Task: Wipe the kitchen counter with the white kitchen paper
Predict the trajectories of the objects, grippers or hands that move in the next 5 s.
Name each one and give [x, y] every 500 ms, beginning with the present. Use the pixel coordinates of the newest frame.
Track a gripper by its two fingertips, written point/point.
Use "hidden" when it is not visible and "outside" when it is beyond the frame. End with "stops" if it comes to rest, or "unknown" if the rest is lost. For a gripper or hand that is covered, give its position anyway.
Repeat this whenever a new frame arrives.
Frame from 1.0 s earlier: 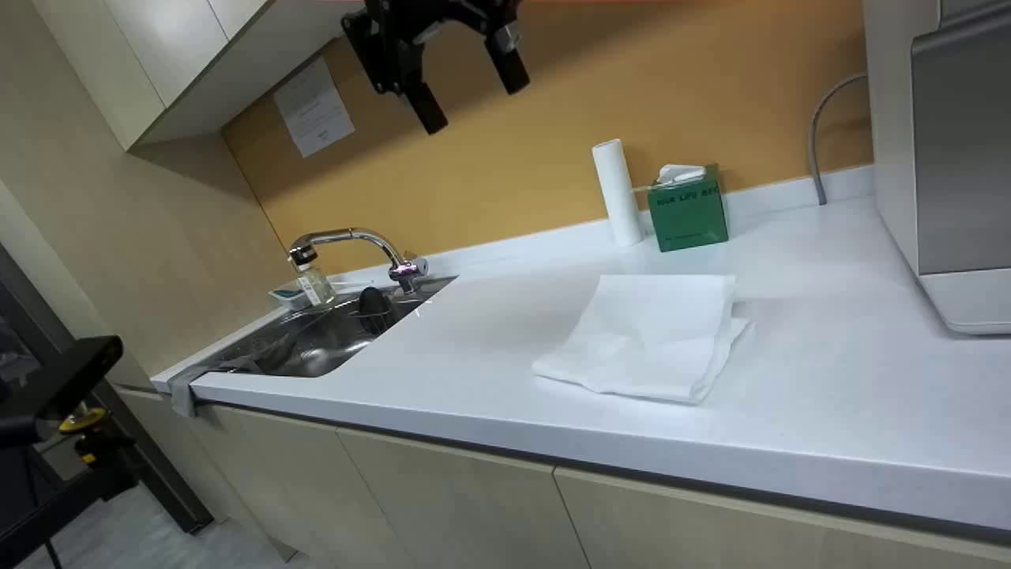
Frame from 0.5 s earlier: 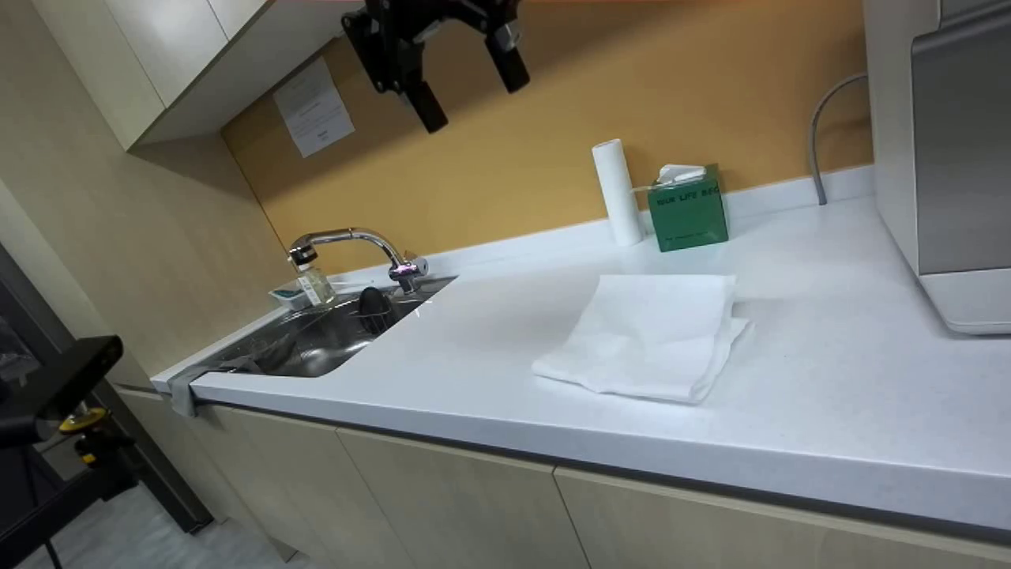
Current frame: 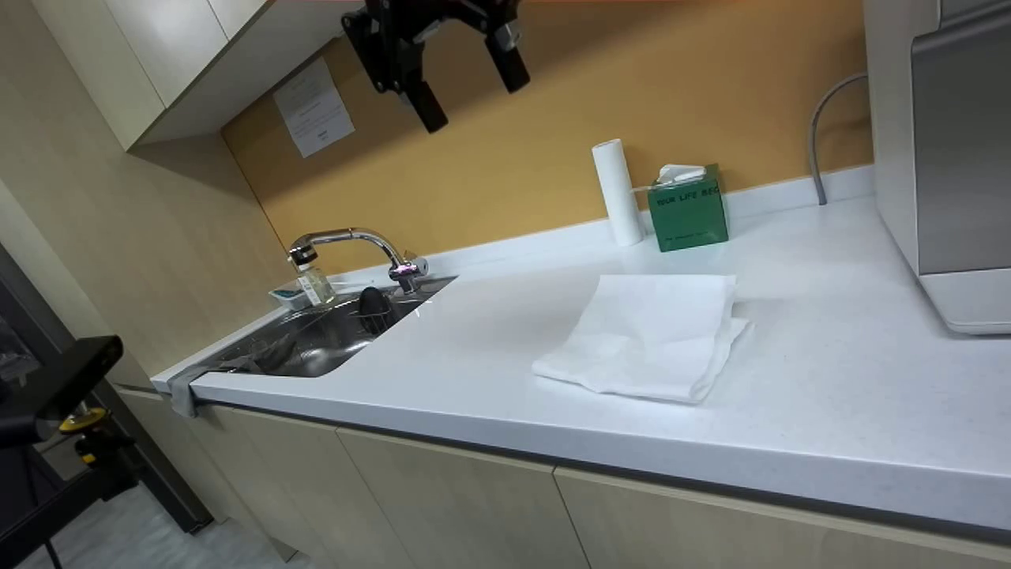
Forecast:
white kitchen paper: [648, 338] [648, 338] [648, 338] [648, 338] [648, 338] [648, 338] [649, 338] [650, 337] [670, 337] [763, 349] [742, 375]
gripper: [515, 87]/[442, 125] [518, 87]/[446, 125] [563, 144]/[491, 173] [596, 240]/[525, 257] [608, 256]/[538, 271] [649, 293]/[579, 299] [670, 335]/[608, 334] [655, 349]/[627, 347] [658, 344]/[656, 344] [745, 356]/[743, 356] [717, 379]/[715, 379]

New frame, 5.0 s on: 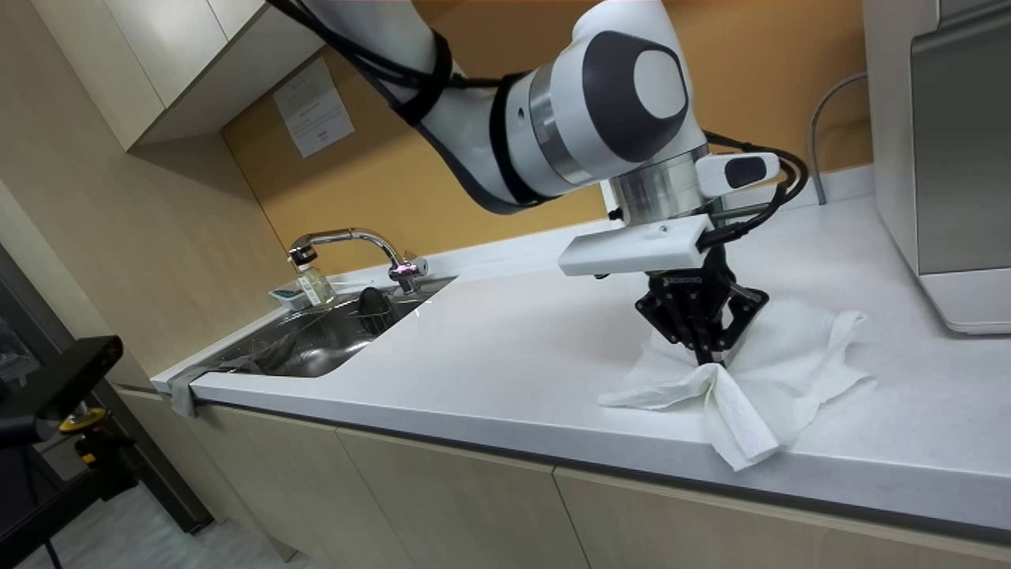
white kitchen paper: [742, 375] [684, 389] [651, 365] [631, 322] [662, 279] [709, 262] [776, 281] [763, 327] [663, 364] [605, 373] [604, 370]
gripper: [717, 379]/[715, 379] [652, 406]/[650, 405] [623, 374]/[621, 374] [611, 327]/[609, 327] [652, 287]/[651, 286] [704, 272]/[703, 272] [760, 288]/[759, 288] [749, 342]/[747, 341] [631, 374]/[629, 374] [596, 379]/[585, 378] [610, 350]/[569, 346]

